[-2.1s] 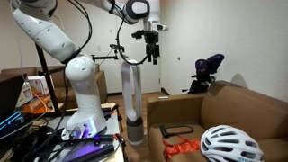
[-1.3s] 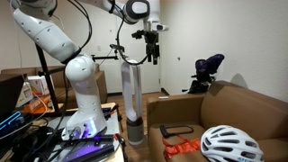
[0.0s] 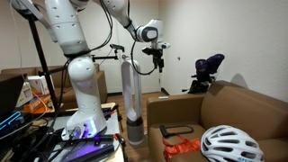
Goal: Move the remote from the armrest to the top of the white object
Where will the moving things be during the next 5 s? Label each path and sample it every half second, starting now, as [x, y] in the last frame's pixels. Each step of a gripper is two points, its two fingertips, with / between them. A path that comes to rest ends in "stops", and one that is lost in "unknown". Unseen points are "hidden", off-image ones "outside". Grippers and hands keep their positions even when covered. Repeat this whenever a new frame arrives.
gripper: [161, 72]/[156, 69] [163, 73]/[159, 70] [158, 80]/[155, 77] [158, 83]/[155, 81] [158, 86]/[155, 83] [158, 92]/[156, 89] [160, 96]/[159, 93] [162, 98]/[161, 95] [162, 99]/[162, 96] [163, 99]/[162, 98] [163, 99]/[162, 98]

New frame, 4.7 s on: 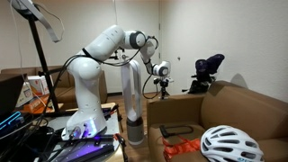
small white remote: [164, 98] [163, 96] [158, 86] [154, 81] [151, 75] [148, 71] [147, 67] [146, 63] [142, 59] [139, 56] [137, 56]
gripper: [163, 99]/[163, 98] [161, 98]/[161, 97] [157, 87]/[156, 86] [152, 80]/[151, 80] [152, 77]/[151, 77] [148, 70]/[146, 70] [149, 69]/[146, 70] [150, 62]/[148, 62] [144, 57]/[141, 58] [141, 57]/[139, 58] [140, 55]/[137, 56]

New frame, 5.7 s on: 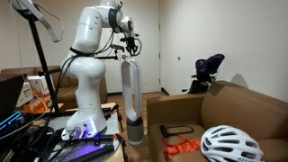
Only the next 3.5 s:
small white remote: [133, 56] [131, 57] [128, 58] stops
gripper: [134, 56]/[132, 56] [133, 57]/[130, 57] [128, 59]/[126, 58] [128, 61]/[125, 60] [130, 60]/[124, 60] [134, 57]/[127, 57] [139, 55]/[133, 55] [139, 58]/[132, 58]

